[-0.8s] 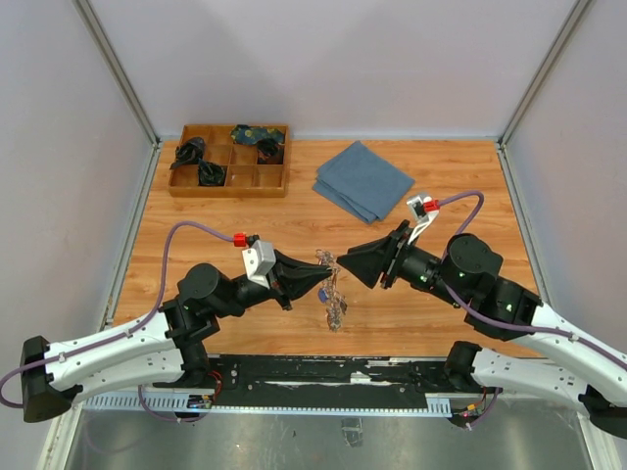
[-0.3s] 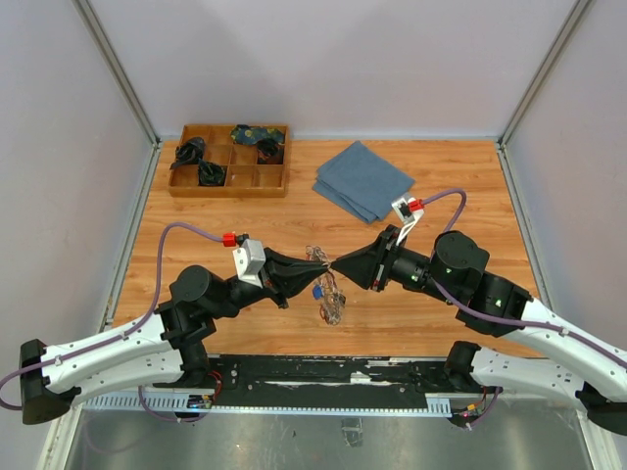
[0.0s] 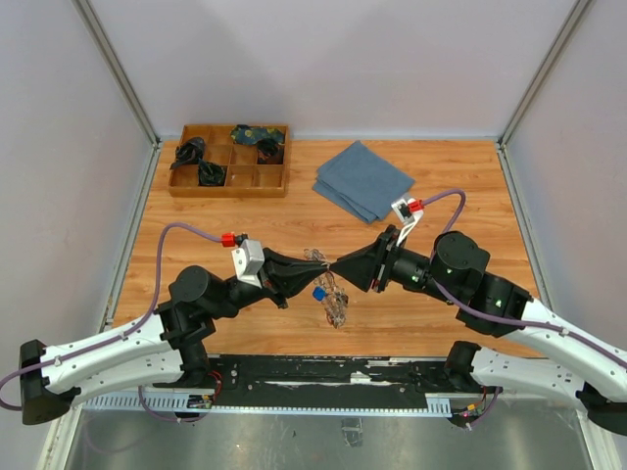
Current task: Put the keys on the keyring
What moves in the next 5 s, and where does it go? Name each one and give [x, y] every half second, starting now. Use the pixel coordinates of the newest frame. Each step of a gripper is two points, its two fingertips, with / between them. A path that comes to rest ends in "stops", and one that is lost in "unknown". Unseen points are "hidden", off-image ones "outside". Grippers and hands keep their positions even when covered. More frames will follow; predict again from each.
large metal keyring with tagged keys: [328, 288] [328, 298] [328, 305] [327, 305] [330, 302] [348, 304] [356, 314] [352, 310] [345, 303] [340, 299] [337, 299]
robot's left gripper: [326, 265]/[326, 265] [326, 276]/[326, 276] [328, 285]/[328, 285] [331, 287]/[331, 287] [331, 280]/[331, 289] [333, 268]/[337, 285] [348, 280]/[350, 295] [351, 287]/[352, 298] [351, 287]/[351, 287] [339, 281]/[339, 281] [338, 278]/[338, 278]
robot's right gripper: [331, 264]/[336, 260] [335, 273]/[338, 262] [336, 285]/[337, 277] [331, 292]/[331, 286] [334, 287]/[334, 287] [350, 286]/[350, 286] [355, 296]/[355, 295] [354, 293]/[354, 293] [354, 292]/[353, 282] [358, 277]/[365, 264] [342, 285]/[350, 272]

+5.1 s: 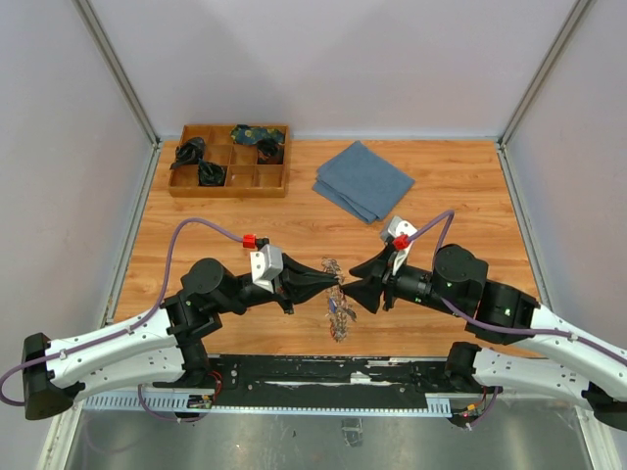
large metal keyring with tagged keys: [337, 300] [337, 298] [340, 297] [338, 297] [337, 296] [337, 295] [339, 286] [345, 254] [346, 237] [331, 266] [329, 275]
robot's left gripper: [338, 278]/[338, 278] [338, 278]/[338, 278] [338, 278]/[338, 278] [338, 278]/[338, 278] [339, 278]/[339, 278] [337, 276]/[337, 276] [335, 268]/[335, 268] [333, 228]/[333, 228] [341, 216]/[341, 216] [312, 254]/[317, 257] [266, 239]/[295, 249]
robot's right gripper: [340, 286]/[348, 272] [336, 292]/[342, 281] [345, 284]/[346, 282] [350, 282]/[350, 280] [350, 284]/[351, 282] [346, 292]/[350, 285] [360, 278]/[381, 255] [390, 246]/[424, 236] [398, 260]/[431, 256] [396, 268]/[428, 261] [414, 259]/[450, 247]

